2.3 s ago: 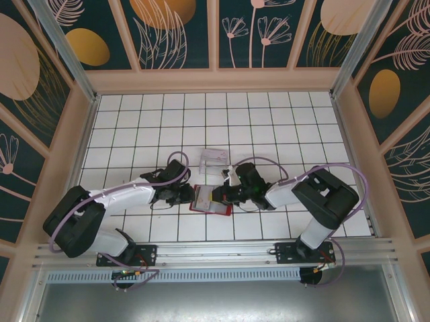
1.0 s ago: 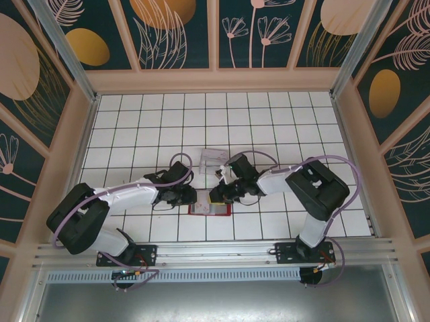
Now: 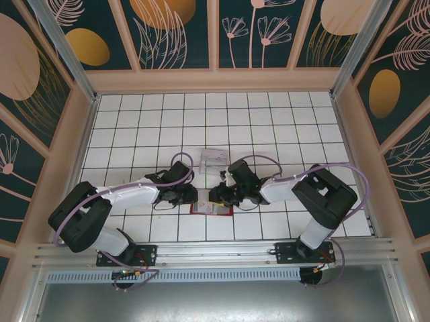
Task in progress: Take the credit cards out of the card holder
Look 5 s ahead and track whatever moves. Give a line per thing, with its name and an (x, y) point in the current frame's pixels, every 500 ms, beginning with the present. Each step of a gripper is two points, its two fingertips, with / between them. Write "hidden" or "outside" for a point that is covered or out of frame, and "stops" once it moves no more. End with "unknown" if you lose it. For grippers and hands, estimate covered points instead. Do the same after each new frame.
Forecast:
pale pink credit card: (205, 201) (205, 201) (205, 201) (205, 201) (205, 201) (208, 201) (212, 199) (216, 198) (221, 191) (220, 165) (215, 150)
robot's right gripper: (208, 200)/(212, 201) (209, 200)/(213, 201) (210, 200)/(211, 201) (210, 201)/(210, 201) (210, 200)/(210, 200) (214, 200)/(214, 200) (211, 200)/(213, 201) (214, 200)/(215, 200) (223, 192)/(223, 192) (224, 164)/(225, 163) (221, 151)/(221, 151)

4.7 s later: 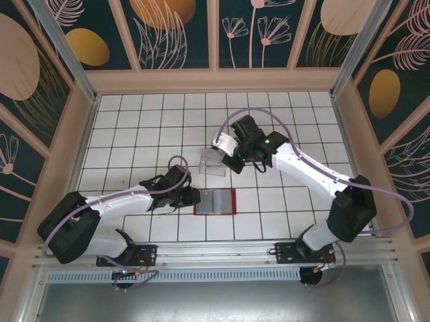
pale pink credit card: (218, 156) (214, 146) (212, 145) (213, 151) (215, 154) (216, 155) (216, 155) hidden (216, 155) stops
robot's left gripper: (192, 199)/(199, 198) (190, 198)/(198, 197) (189, 196)/(198, 194) (189, 196)/(197, 194) (189, 196)/(197, 194) (187, 194)/(196, 192) (181, 190)/(190, 188) (172, 181)/(180, 178) (168, 176)/(176, 173) stops
robot's right gripper: (223, 159)/(223, 159) (221, 147)/(221, 147) (217, 147)/(217, 147) (218, 153)/(218, 153) (217, 154)/(217, 150) (216, 143)/(219, 137) (211, 155)/(217, 153) (203, 186)/(210, 184) (196, 200)/(206, 197) (198, 202)/(208, 200) (203, 201)/(204, 200)

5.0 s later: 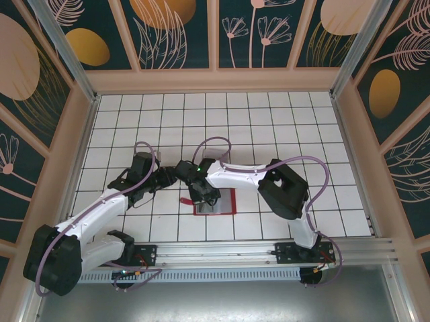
robot's left gripper: (168, 176)/(176, 173) (176, 182)/(182, 179) (190, 192)/(195, 190) (196, 197)/(199, 196) (206, 196)/(208, 196) (219, 199)/(222, 199) (216, 193)/(219, 193) (197, 192)/(202, 192) (194, 197)/(199, 197) stops
robot's right gripper: (203, 201)/(204, 200) (198, 199)/(199, 199) (201, 197)/(203, 197) (204, 197)/(207, 197) (212, 194)/(218, 194) (228, 190)/(235, 191) (224, 190)/(230, 191) (210, 193)/(214, 194) (208, 196)/(211, 197) stops

